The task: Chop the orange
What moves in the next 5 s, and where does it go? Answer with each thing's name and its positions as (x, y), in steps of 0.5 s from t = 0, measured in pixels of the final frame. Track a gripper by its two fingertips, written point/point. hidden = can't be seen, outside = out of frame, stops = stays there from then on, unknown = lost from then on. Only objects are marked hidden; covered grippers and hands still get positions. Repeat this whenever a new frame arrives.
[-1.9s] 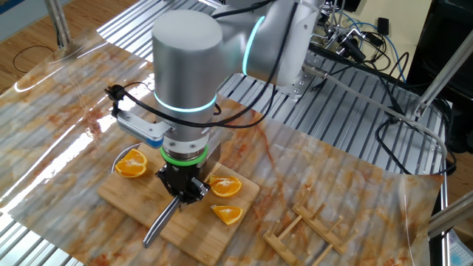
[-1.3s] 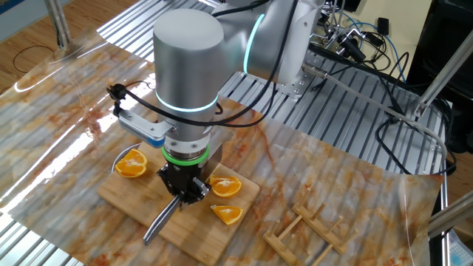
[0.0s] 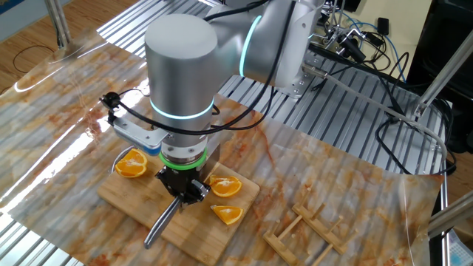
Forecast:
steel cleaver knife: (186, 189) (187, 190) (189, 190) (191, 190) (193, 192) (192, 196) (192, 196) (197, 194) (205, 190) (207, 189) (209, 188)
gripper: (184, 204)/(184, 204) (185, 204)/(184, 204) (187, 203)/(187, 203) (188, 204)/(188, 204) (190, 206)/(190, 206) (188, 210)/(187, 210) (189, 210)/(188, 210) (197, 205)/(196, 205) (202, 201)/(201, 201) (203, 202)/(203, 201) (207, 201)/(207, 201)

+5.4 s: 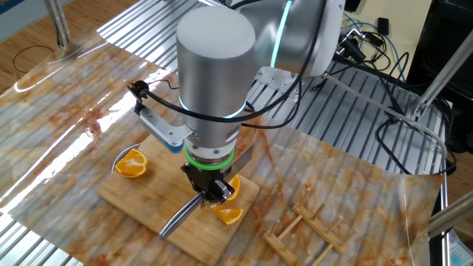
steel cleaver knife: (211, 187) (209, 188) (209, 188) (212, 189) (212, 191) (212, 191) (212, 192) (213, 191) (216, 188) (218, 186) (221, 183)
gripper: (207, 200)/(207, 200) (205, 201)/(205, 201) (206, 201)/(205, 200) (210, 203)/(210, 203) (210, 205)/(210, 205) (210, 205)/(210, 205) (210, 206)/(210, 206) (210, 207)/(210, 206) (213, 204)/(212, 204) (216, 200)/(215, 199) (217, 196)/(217, 196)

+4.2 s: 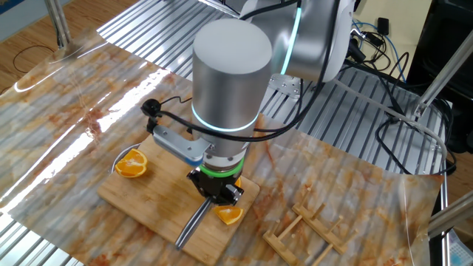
steel cleaver knife: (217, 188) (219, 185) (222, 182) (225, 180) (223, 184) (224, 184) (225, 184) (222, 184) (212, 189) (205, 192) (207, 189)
gripper: (214, 203)/(213, 203) (216, 199)/(215, 199) (218, 195)/(218, 195) (222, 194)/(222, 194) (220, 199)/(220, 199) (222, 198)/(221, 198) (222, 198)/(222, 197) (216, 199)/(216, 199) (205, 205)/(204, 205) (198, 208)/(198, 208) (202, 206)/(201, 205)

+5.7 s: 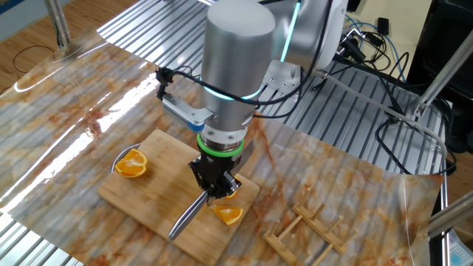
steel cleaver knife: (214, 184) (216, 181) (220, 177) (224, 175) (224, 176) (224, 177) (224, 178) (225, 177) (227, 175) stops
gripper: (212, 198)/(211, 197) (213, 196)/(212, 195) (218, 192)/(218, 191) (221, 190)/(221, 190) (221, 193)/(221, 193) (221, 192)/(221, 192) (221, 191)/(220, 191) (223, 190)/(222, 190) stops

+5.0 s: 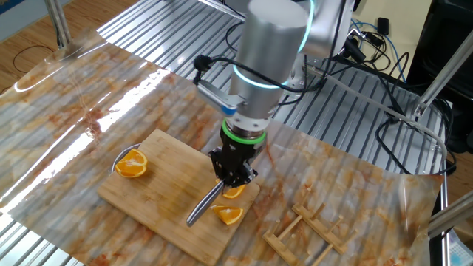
steel cleaver knife: (229, 174) (222, 181) (217, 187) (215, 189) (213, 192) (207, 195) (200, 200) (194, 203) (190, 202) (183, 201) (181, 201)
gripper: (226, 190)/(226, 189) (215, 195)/(214, 195) (211, 203)/(211, 203) (211, 205)/(210, 205) (207, 208)/(207, 208) (203, 213)/(203, 213) (196, 217)/(196, 216) (193, 217)/(192, 217) (189, 215)/(188, 215) (180, 215)/(179, 215) (178, 215)/(178, 214)

